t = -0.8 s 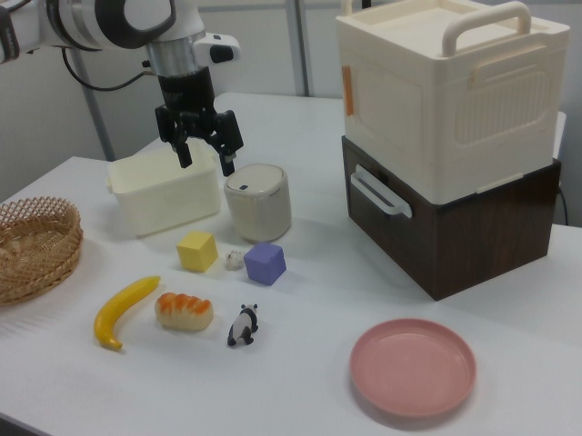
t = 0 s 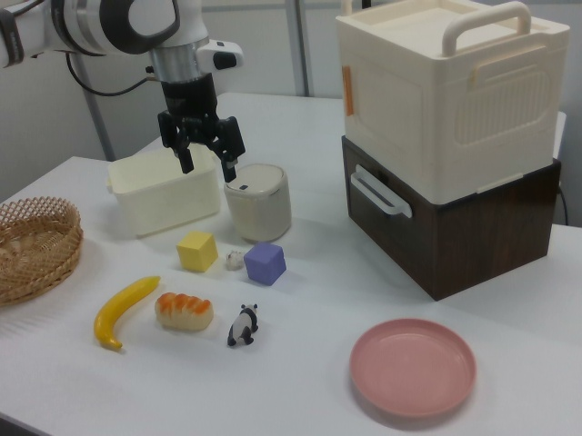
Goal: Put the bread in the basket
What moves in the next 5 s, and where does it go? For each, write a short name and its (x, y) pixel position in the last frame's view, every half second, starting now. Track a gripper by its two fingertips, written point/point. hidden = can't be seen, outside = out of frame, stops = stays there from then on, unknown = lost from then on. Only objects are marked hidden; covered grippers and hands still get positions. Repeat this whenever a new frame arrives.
bread roll with orange top: (184, 312) (184, 312) (184, 312) (184, 312) (184, 312) (184, 312) (184, 312) (184, 312) (185, 311) (186, 311) (173, 284)
gripper: (231, 180)/(192, 173) (231, 182)/(192, 175) (232, 181)/(187, 178) (225, 182)/(176, 186) (218, 194)/(169, 202) (215, 226)/(171, 241) (203, 269)/(164, 289) (205, 288)/(169, 310) (205, 296)/(173, 317) (202, 305)/(182, 318) (202, 285)/(181, 298)

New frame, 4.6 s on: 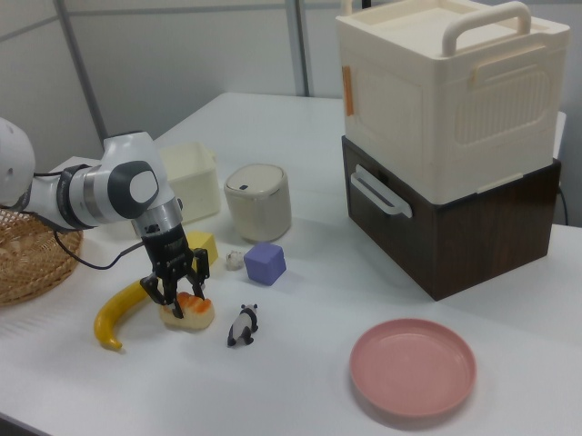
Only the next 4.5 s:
bread roll with orange top: (186, 311) (170, 279) (153, 247) (92, 225) (51, 216) hidden hidden hidden hidden hidden
gripper: (202, 304)/(182, 317) (202, 280)/(180, 292) (178, 250)/(154, 257) (119, 223)/(99, 227) (26, 216)/(5, 218) outside (22, 218)/outside (128, 192)/(96, 191) (195, 184)/(157, 182) (204, 185)/(166, 181)

